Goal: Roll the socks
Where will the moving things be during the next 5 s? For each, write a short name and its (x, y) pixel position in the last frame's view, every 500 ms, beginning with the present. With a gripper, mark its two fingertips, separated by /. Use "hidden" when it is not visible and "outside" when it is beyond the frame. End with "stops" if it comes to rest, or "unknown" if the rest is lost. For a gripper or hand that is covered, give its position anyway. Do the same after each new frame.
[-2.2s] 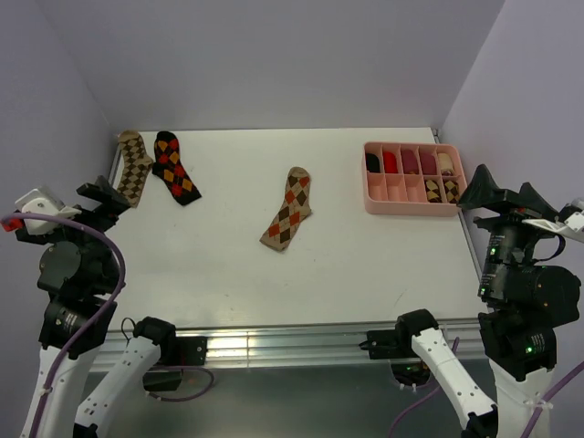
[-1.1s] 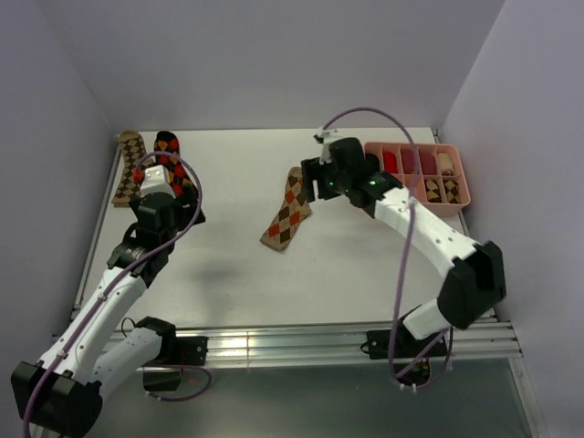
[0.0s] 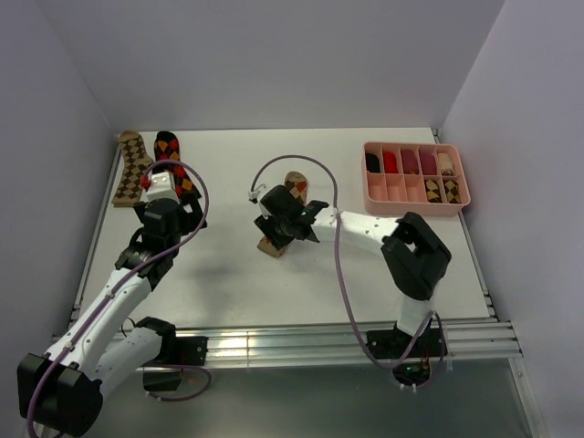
robot's left gripper: (165, 216)/(197, 208) (161, 215)/(194, 207) (160, 215)/(193, 207) (161, 216)/(194, 207) (164, 217)/(196, 208) (194, 234)/(220, 224) (222, 251)/(238, 243) (234, 253)/(246, 248) (242, 244)/(253, 239) (253, 238)/(254, 238) (255, 237)/(255, 237)
robot's right gripper: (273, 242)/(283, 233) (273, 260)/(283, 245) (276, 258)/(283, 246) (274, 252)/(279, 245) (265, 256)/(265, 256) (264, 249)/(264, 249) (260, 253)/(260, 253) (262, 252)/(262, 252) (261, 252)/(261, 252) (259, 249)/(265, 249) (264, 244)/(273, 237)

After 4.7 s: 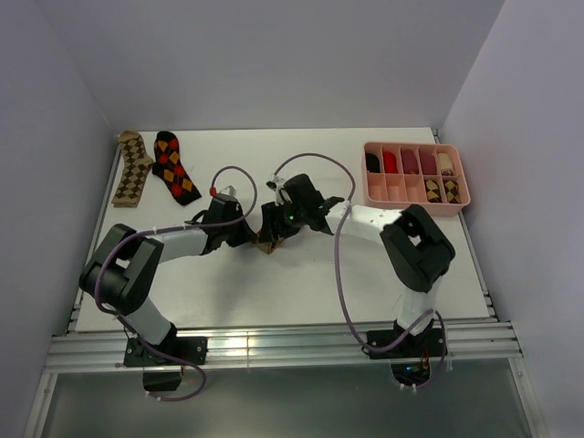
robot's left gripper: (255, 237)/(255, 237) (254, 238)/(254, 238) (254, 238)/(254, 238) (246, 239)/(255, 236) (230, 241)/(245, 234) (241, 252)/(251, 247) (249, 246)/(255, 242) (252, 241)/(257, 239) (252, 241)/(257, 239) (248, 242)/(257, 238) (239, 244)/(254, 236)
robot's right gripper: (259, 241)/(271, 236) (260, 250)/(267, 243) (260, 252)/(265, 246) (263, 248)/(263, 248) (263, 253)/(263, 253) (264, 257)/(264, 257) (263, 255)/(265, 255) (264, 247)/(277, 242) (260, 248)/(271, 240) (266, 251)/(266, 251) (272, 250)/(272, 250)

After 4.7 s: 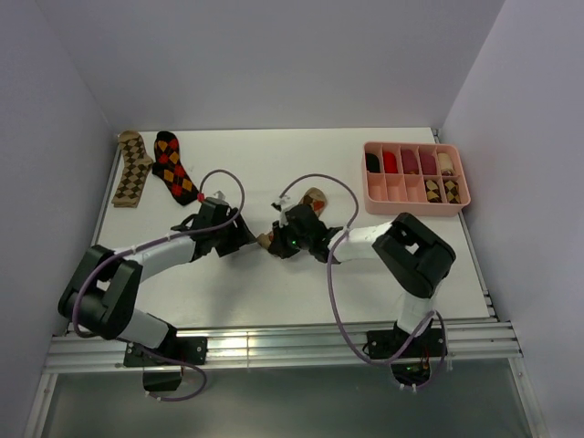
tan, orange and brown argyle sock: (293, 224) (294, 227) (295, 229) (296, 231) (298, 231) (300, 231) (296, 233) (290, 237) stops
robot's left gripper: (238, 247)/(254, 239) (245, 246)/(258, 238) (260, 249)/(270, 244) (271, 246)/(271, 245) (272, 246)/(272, 246) (273, 245)/(273, 245) (273, 244)/(273, 244) (260, 250)/(260, 250) (247, 247)/(263, 241) (253, 252)/(267, 247) (263, 254)/(270, 251)
robot's right gripper: (270, 249)/(270, 249) (275, 254)/(275, 254) (278, 258)/(278, 258) (278, 254)/(284, 256) (288, 242)/(298, 240) (276, 261)/(287, 253) (284, 255)/(284, 255) (272, 264)/(272, 264) (275, 264)/(275, 264) (281, 263)/(281, 263) (283, 262)/(283, 262)

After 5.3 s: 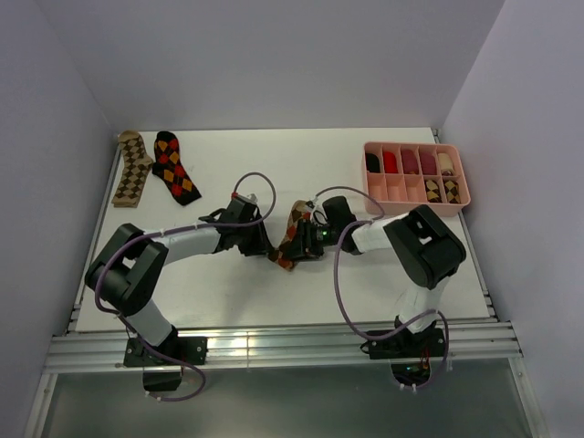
tan, orange and brown argyle sock: (293, 236) (296, 236) (297, 236) (300, 237) (301, 238) (301, 239) (302, 240) (302, 240) (302, 237) stops
robot's left gripper: (266, 252)/(273, 250) (268, 251)/(275, 250) (269, 251)/(277, 250) (262, 249)/(276, 246) (256, 248)/(274, 240) (267, 255)/(279, 248) (276, 254)/(281, 251) (281, 251)/(281, 251) (282, 251)/(282, 251) stops
robot's right gripper: (282, 257)/(289, 259) (285, 248)/(298, 243) (282, 262)/(294, 253) (290, 260)/(290, 260) (286, 257)/(286, 257) (289, 262)/(289, 262) (289, 262)/(289, 262) (288, 239)/(295, 241) (297, 230)/(301, 231) (296, 219)/(303, 221) (295, 236)/(303, 235)

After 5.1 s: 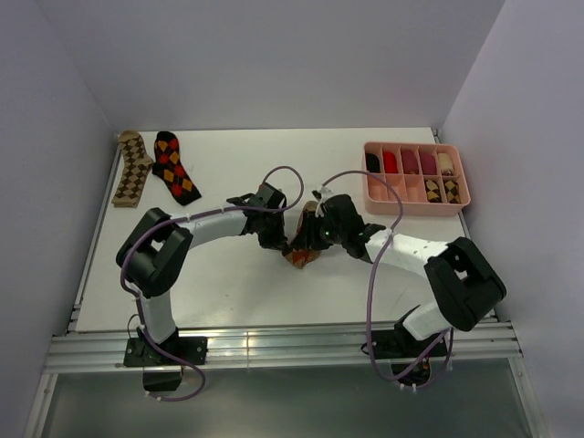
tan, orange and brown argyle sock: (306, 236) (306, 236) (308, 236) (308, 235) (311, 236) (312, 236) (315, 234) (315, 236) (286, 242) stops
robot's left gripper: (286, 249)/(286, 249) (283, 249)/(288, 248) (269, 248)/(288, 242) (279, 250)/(291, 246) (287, 248)/(292, 246) (288, 246)/(294, 244) (287, 246)/(294, 244) (287, 245)/(292, 244) (251, 241)/(266, 233) (248, 252)/(262, 243) (252, 252)/(266, 244)
robot's right gripper: (294, 242)/(302, 241) (300, 255)/(300, 255) (303, 255)/(303, 255) (302, 255)/(302, 255) (301, 254)/(305, 255) (300, 247)/(315, 242) (290, 259)/(304, 250) (299, 256)/(299, 256) (270, 258)/(271, 258) (268, 258)/(270, 258) (274, 259)/(275, 260)

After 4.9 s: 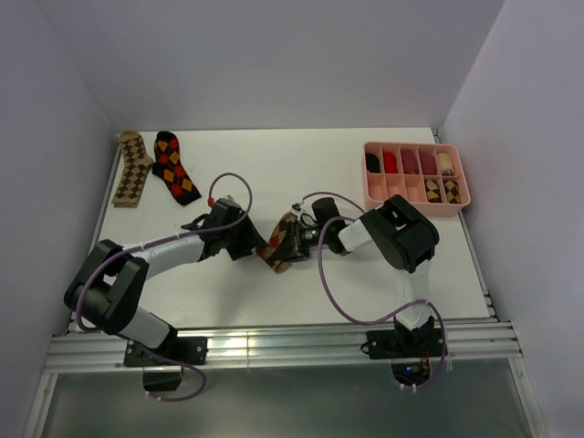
tan, orange and brown argyle sock: (281, 243) (286, 243) (288, 243) (290, 243) (292, 244) (295, 241) (299, 241) (300, 240) (300, 237) (284, 236) (275, 239)
robot's left gripper: (252, 252)/(265, 243) (258, 251)/(269, 245) (270, 245)/(274, 243) (274, 244)/(277, 243) (276, 245)/(280, 244) (285, 247)/(288, 247) (288, 248)/(291, 247) (290, 248)/(293, 247) (289, 246)/(292, 246) (270, 234)/(273, 233) (245, 233)/(258, 227)
robot's right gripper: (272, 258)/(273, 259) (277, 257)/(278, 258) (279, 253)/(284, 257) (287, 242)/(300, 239) (291, 239)/(300, 238) (286, 230)/(294, 230) (296, 224)/(308, 220) (290, 254)/(304, 244) (296, 267)/(305, 260) (271, 254)/(275, 252) (262, 254)/(265, 254)

